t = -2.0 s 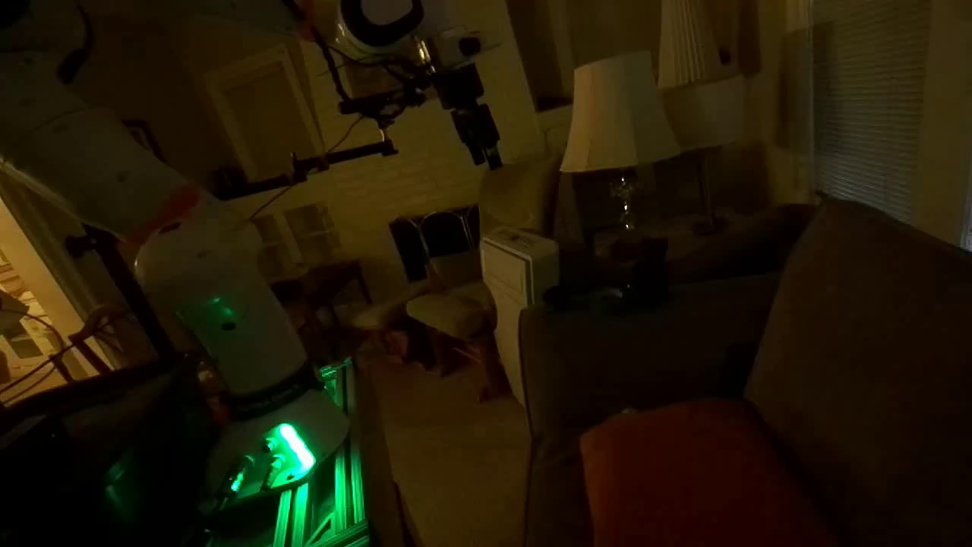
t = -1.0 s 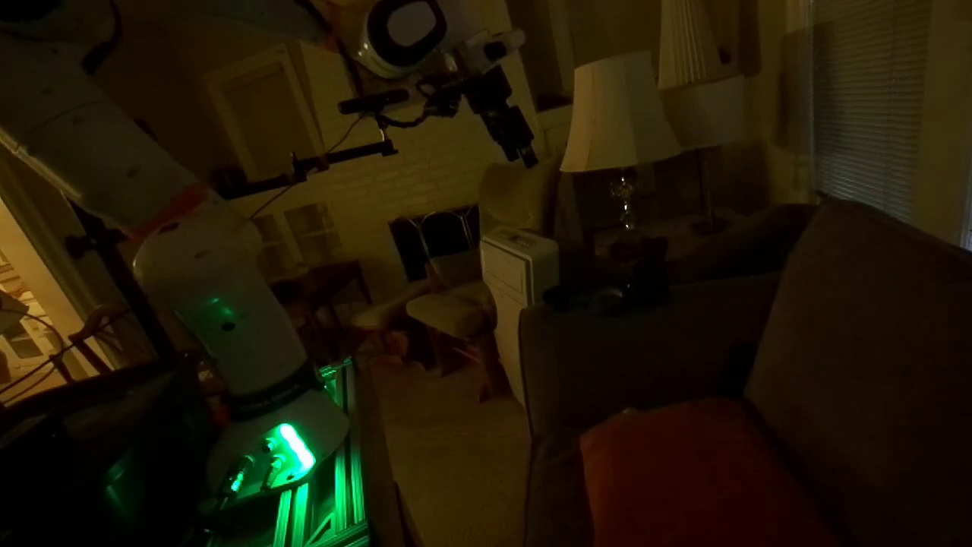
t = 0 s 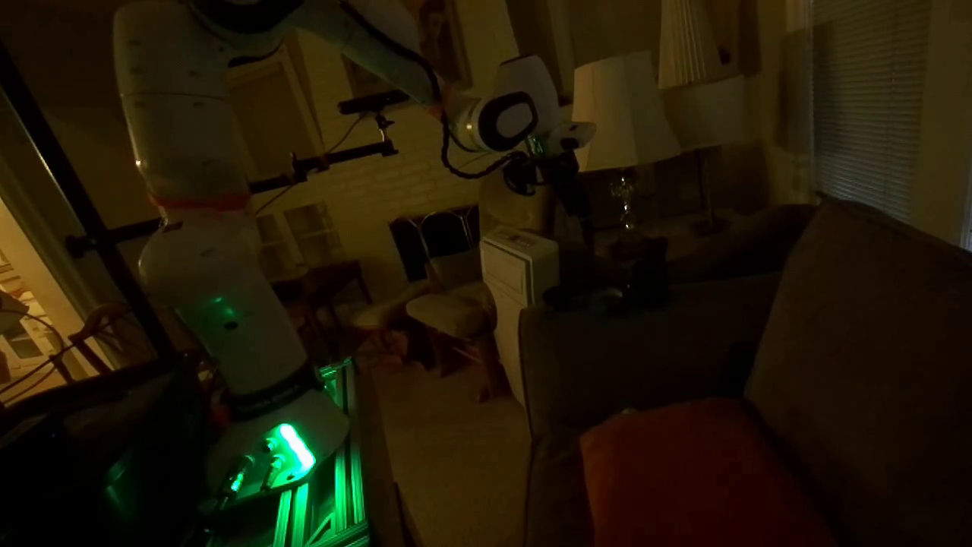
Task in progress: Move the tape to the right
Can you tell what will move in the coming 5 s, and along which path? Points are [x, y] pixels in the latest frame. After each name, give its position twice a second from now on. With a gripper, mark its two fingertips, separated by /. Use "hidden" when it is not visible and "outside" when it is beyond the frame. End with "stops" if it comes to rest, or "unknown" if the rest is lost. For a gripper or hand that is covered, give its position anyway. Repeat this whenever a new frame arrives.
dark roll of tape: [606, 299] [606, 299] [606, 299] [606, 299] [606, 299] [606, 299] [606, 299] [606, 299] [604, 299] [577, 294] [571, 281]
small black round object: [559, 296] [559, 296] [559, 296] [559, 296] [559, 296] [559, 296] [559, 296] [559, 296] [559, 296] [543, 300] [536, 302]
gripper: [588, 228]/[574, 215] [589, 246]/[575, 231] [606, 287]/[591, 269] [606, 305]/[591, 286] [606, 308]/[591, 289] [612, 311]/[598, 291] [616, 317]/[603, 297] [616, 316]/[609, 306] [614, 314]/[611, 310] [581, 308]/[578, 304] [579, 284]/[576, 281]

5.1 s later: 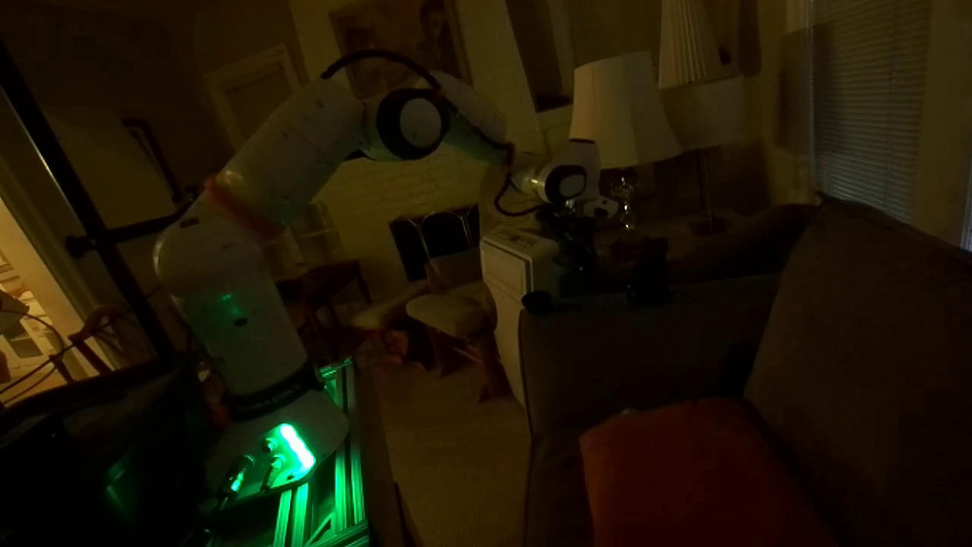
dark roll of tape: [574, 277] [582, 245] [595, 222] stops
gripper: [582, 276]/[579, 273] [583, 243]/[581, 240] [598, 225]/[596, 220] stops

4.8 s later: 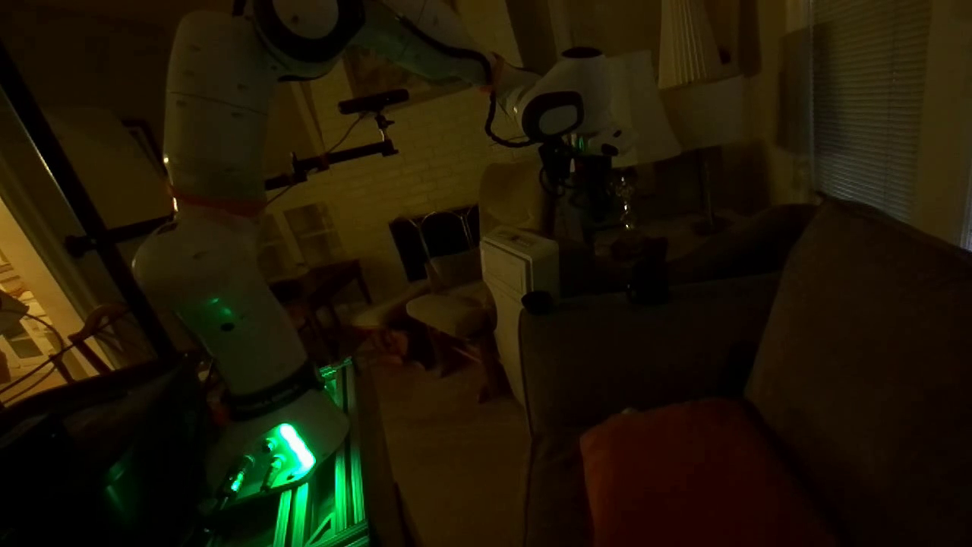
dark roll of tape: [601, 217] [601, 217] [609, 217] [630, 223] [643, 235] [651, 247] [650, 261] [647, 278] [644, 281] [643, 286] [642, 291]
gripper: [600, 221]/[598, 216] [600, 221]/[598, 216] [611, 225]/[609, 221] [633, 230]/[631, 225] [656, 244]/[654, 239] [657, 244]/[655, 239] [665, 254]/[663, 249] [661, 260]/[658, 254] [664, 258]/[662, 253] [667, 263]/[665, 258] [664, 271]/[662, 265]

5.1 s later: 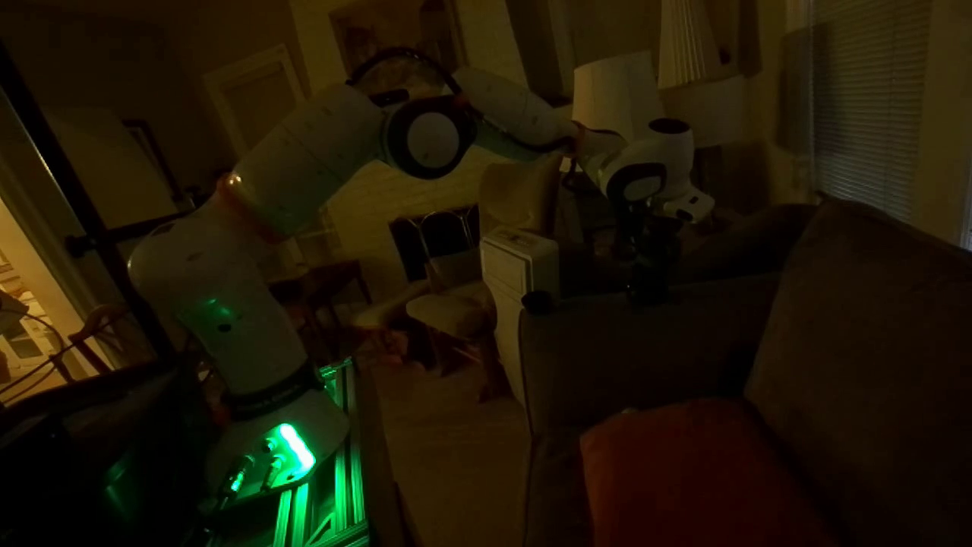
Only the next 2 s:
gripper: [663, 270]/[661, 265] [665, 274]/[660, 262] [666, 278]/[656, 254] [676, 282]/[671, 259] [694, 254]/[689, 235]

